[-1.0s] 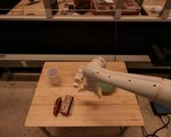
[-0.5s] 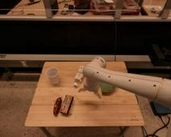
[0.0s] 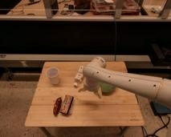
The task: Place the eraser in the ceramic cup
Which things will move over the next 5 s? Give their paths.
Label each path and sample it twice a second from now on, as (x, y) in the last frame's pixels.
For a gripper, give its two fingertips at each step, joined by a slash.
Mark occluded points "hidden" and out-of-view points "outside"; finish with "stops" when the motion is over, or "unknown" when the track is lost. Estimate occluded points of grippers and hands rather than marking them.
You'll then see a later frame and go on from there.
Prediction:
orange and black packet: (67, 105) (67, 105) (67, 105) (67, 105) (67, 105) (67, 105) (66, 105) (67, 104) (68, 100) (67, 92) (63, 81)
robot's right gripper: (98, 96)/(80, 91) (98, 96)/(80, 91) (98, 96)/(80, 91) (88, 97)/(69, 93) (78, 101)/(59, 100) (75, 105)/(56, 104) (70, 105)/(59, 104) (71, 103)/(62, 102) (72, 101)/(62, 100) (71, 93)/(62, 91) (67, 80)/(58, 78)

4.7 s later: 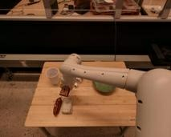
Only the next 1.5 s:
orange and black packet: (67, 88) (60, 76) (53, 69) (50, 68)
robot's right gripper: (71, 89)/(61, 87) (64, 76)/(55, 73) (56, 71)/(47, 68) (56, 70)/(40, 67)

